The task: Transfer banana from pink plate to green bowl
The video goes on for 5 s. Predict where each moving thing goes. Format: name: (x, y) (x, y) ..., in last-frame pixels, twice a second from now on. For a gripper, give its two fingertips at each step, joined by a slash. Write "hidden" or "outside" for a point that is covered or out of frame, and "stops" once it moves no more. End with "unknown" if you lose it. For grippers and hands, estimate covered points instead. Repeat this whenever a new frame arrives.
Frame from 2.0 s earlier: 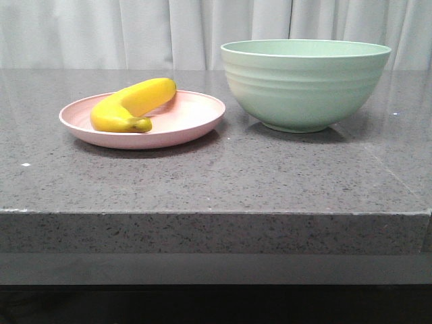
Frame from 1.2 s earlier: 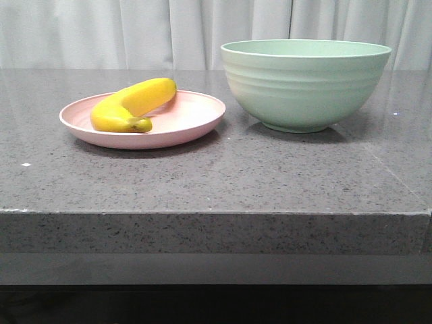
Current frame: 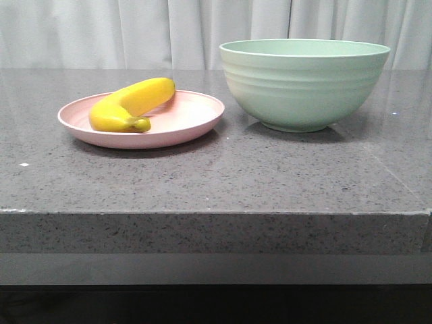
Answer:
yellow banana: (132, 103) (132, 103) (132, 103) (132, 103) (132, 103) (138, 106) hidden hidden hidden hidden (129, 0)
left gripper: outside outside (0, 14)/(69, 12) (70, 61)/(149, 62) (82, 115)/(155, 122) (91, 116)/(140, 128) outside outside outside outside outside

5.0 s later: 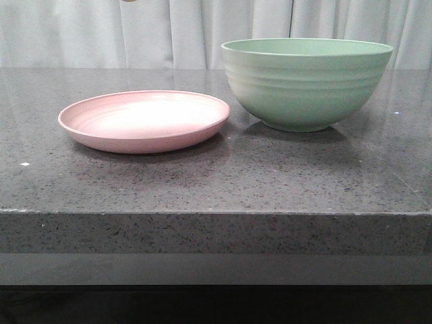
yellow banana: (129, 0) (137, 1) (154, 13) (176, 33) (196, 42) (238, 50) (280, 58) (296, 65) (295, 69) stops
right gripper: outside outside outside outside outside outside (279, 23)/(314, 20) (275, 25)/(314, 26) (270, 22)/(316, 27) outside outside

